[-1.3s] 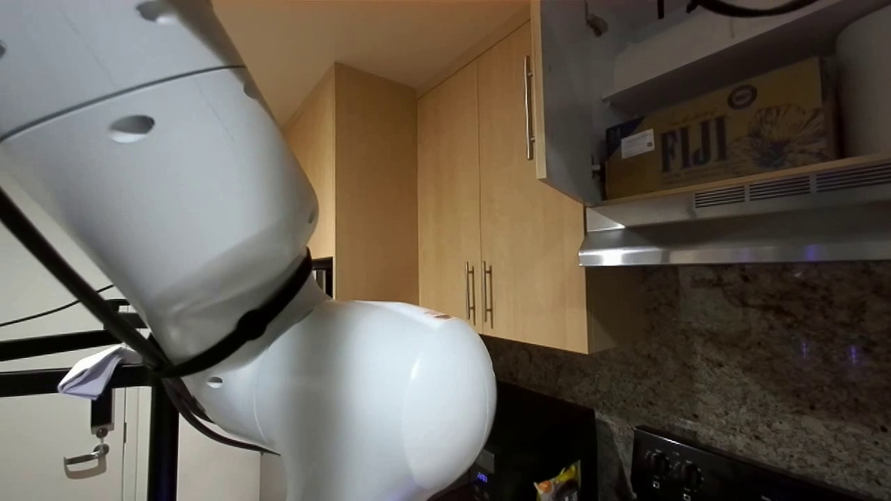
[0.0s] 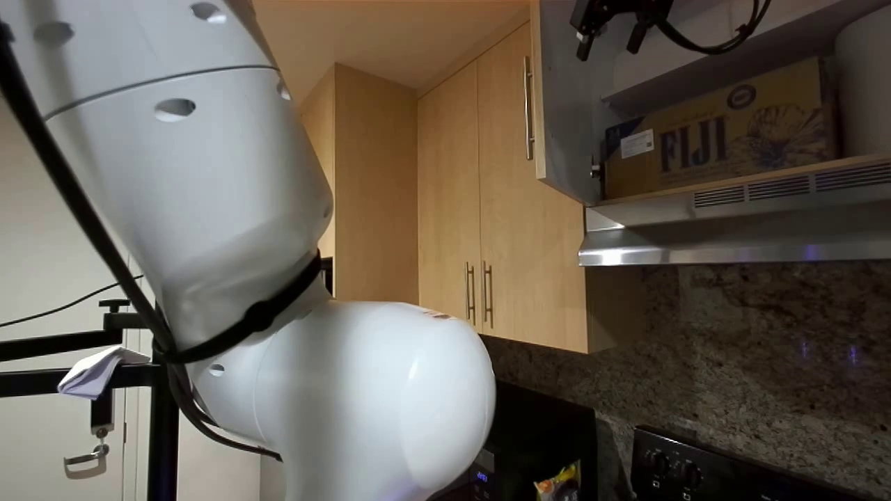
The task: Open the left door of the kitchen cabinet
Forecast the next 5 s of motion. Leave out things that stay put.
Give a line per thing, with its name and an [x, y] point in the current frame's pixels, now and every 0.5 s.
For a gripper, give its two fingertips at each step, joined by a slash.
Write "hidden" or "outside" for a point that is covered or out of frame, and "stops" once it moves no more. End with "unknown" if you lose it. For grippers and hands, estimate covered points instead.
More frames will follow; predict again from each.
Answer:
wooden cabinet door with metal handle: [568, 95] [568, 95] [568, 95] [568, 95] [565, 95] [557, 96] [552, 97] stops
gripper: [629, 53]/[583, 60] [601, 71]/[561, 71] [585, 90]/[550, 86] [566, 104]/[535, 99] [548, 113]/[520, 107] [525, 129]/[501, 121] [506, 148]/[488, 139] [494, 163]/[480, 154] [483, 150]/[477, 143] [503, 105]/[494, 108] [564, 50]/[543, 62]

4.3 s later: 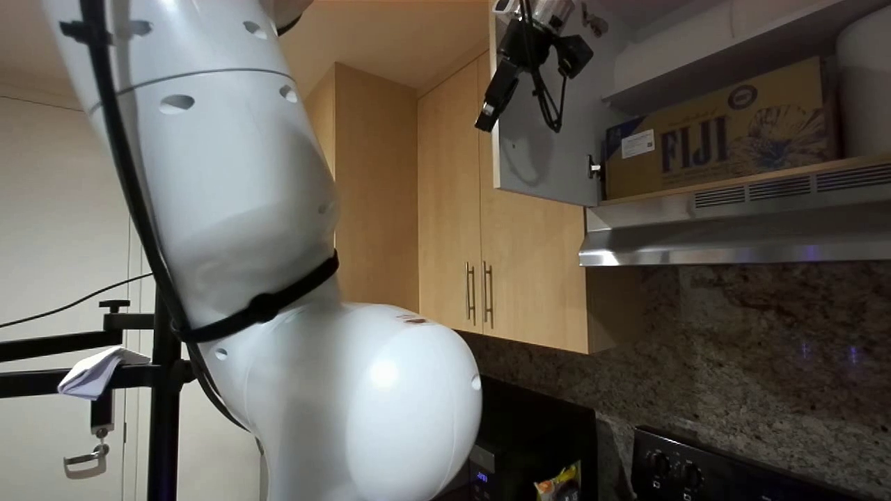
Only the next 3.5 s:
gripper: [486, 131]/[480, 129] [532, 74]/[518, 82] [619, 27]/[591, 45] outside/[716, 35] outside/[819, 24] outside outside/[885, 47] [816, 68]/[715, 120]

